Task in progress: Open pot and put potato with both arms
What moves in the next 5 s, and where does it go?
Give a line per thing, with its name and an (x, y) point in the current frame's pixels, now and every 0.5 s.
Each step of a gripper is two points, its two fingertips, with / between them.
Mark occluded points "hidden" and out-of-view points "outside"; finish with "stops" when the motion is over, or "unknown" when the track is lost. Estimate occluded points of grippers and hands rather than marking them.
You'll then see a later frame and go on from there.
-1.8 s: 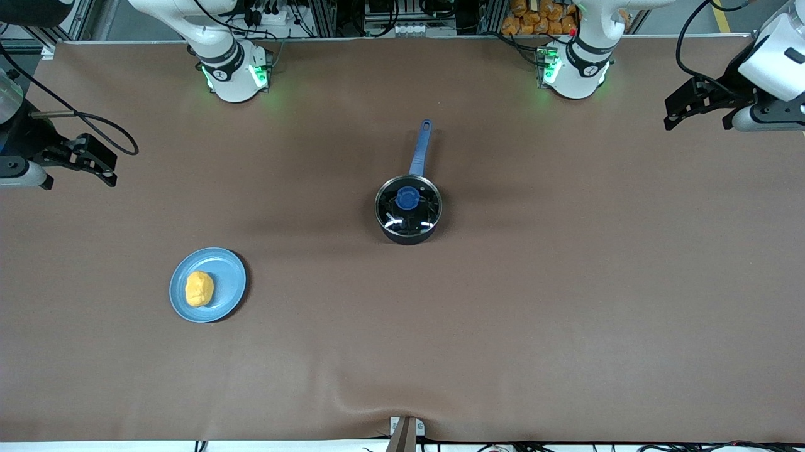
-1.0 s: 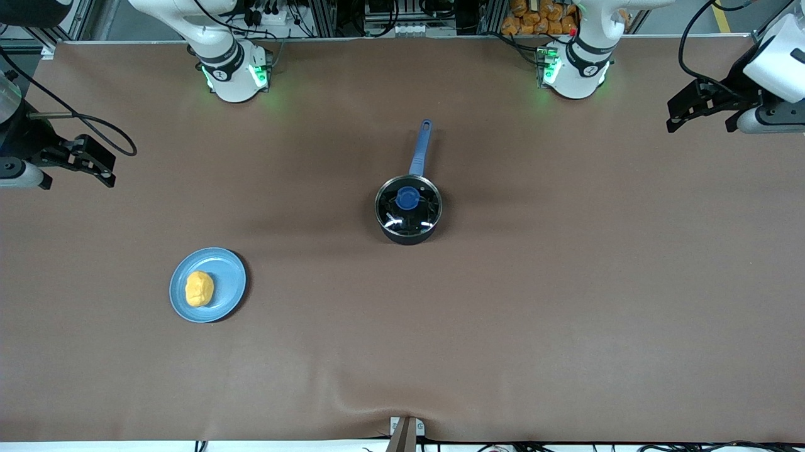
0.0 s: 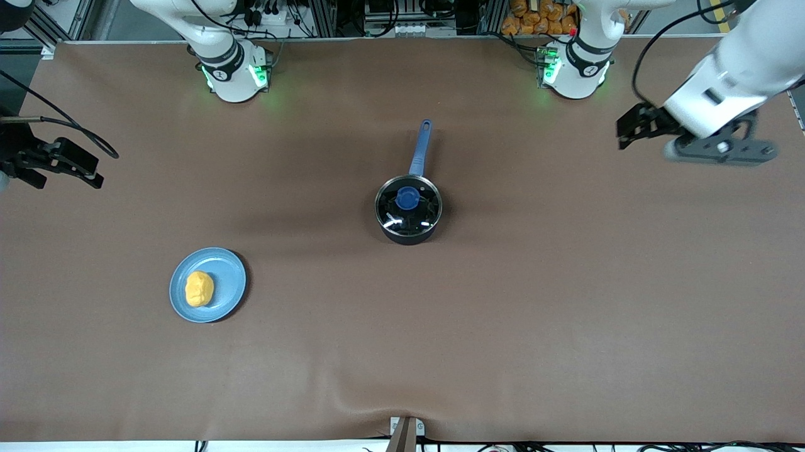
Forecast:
yellow potato: (199, 289) (199, 289) (199, 289) (199, 289) (199, 289) (199, 289) (199, 289) (199, 289) (199, 290) (188, 286) (179, 281)
robot's left gripper: (620, 147)/(672, 151) (540, 169)/(588, 171) (471, 177)/(515, 179) (415, 194)/(456, 192) (401, 199)/(439, 197) (394, 195)/(431, 196) (391, 192)/(425, 200) (387, 187)/(419, 198) (389, 189)/(421, 200) (392, 190)/(420, 201) (397, 195)/(418, 203)
robot's right gripper: (47, 184)/(100, 184) (48, 184)/(100, 183) (65, 200)/(112, 200) (101, 243)/(142, 243) (144, 272)/(179, 273) (168, 283)/(201, 284) (178, 286)/(209, 287) (185, 287)/(216, 288) (195, 287)/(214, 287) (187, 283)/(205, 283) (172, 277)/(192, 276)

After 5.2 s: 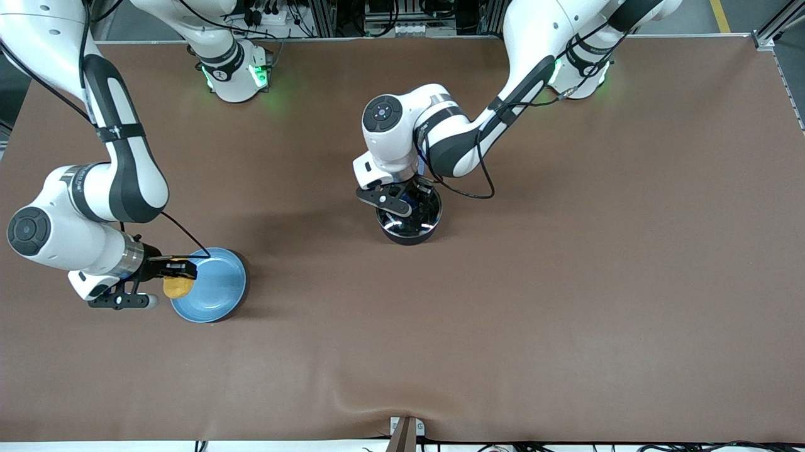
glass lid with blue knob: (410, 206) (451, 217) (500, 229) (558, 242) (599, 250) stops
yellow potato: (177, 280) (177, 280) (208, 269) (283, 243) (352, 220) (395, 215) (404, 216) stops
robot's left gripper: (397, 195)/(418, 203) (403, 195)/(426, 202) (520, 225)/(548, 228) (614, 249)/(639, 252) (594, 244)/(617, 248) (590, 245)/(615, 251) (620, 268)/(661, 275) (678, 263)/(733, 270) (690, 204)/(747, 209) (674, 150)/(728, 148) (666, 139)/(718, 136)
robot's right gripper: (174, 275)/(193, 275) (174, 275)/(193, 275) (190, 272)/(209, 273) (280, 247)/(301, 251) (343, 218)/(363, 222) (392, 209)/(411, 211) (396, 208)/(415, 210) (396, 213)/(414, 214) (394, 215)/(417, 217) (387, 218)/(420, 221) (343, 206)/(381, 211)

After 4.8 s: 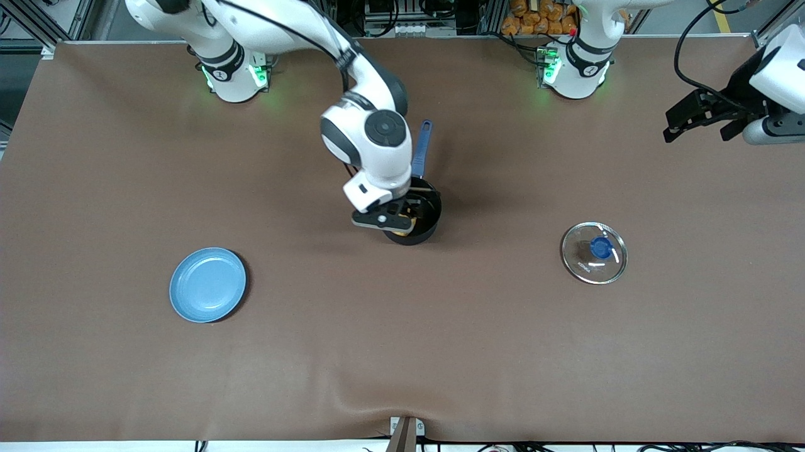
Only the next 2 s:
robot's right gripper: (371, 214)/(406, 219) (287, 201)/(327, 207) (144, 182)/(193, 187) (63, 175)/(113, 182) (62, 180)/(112, 184)

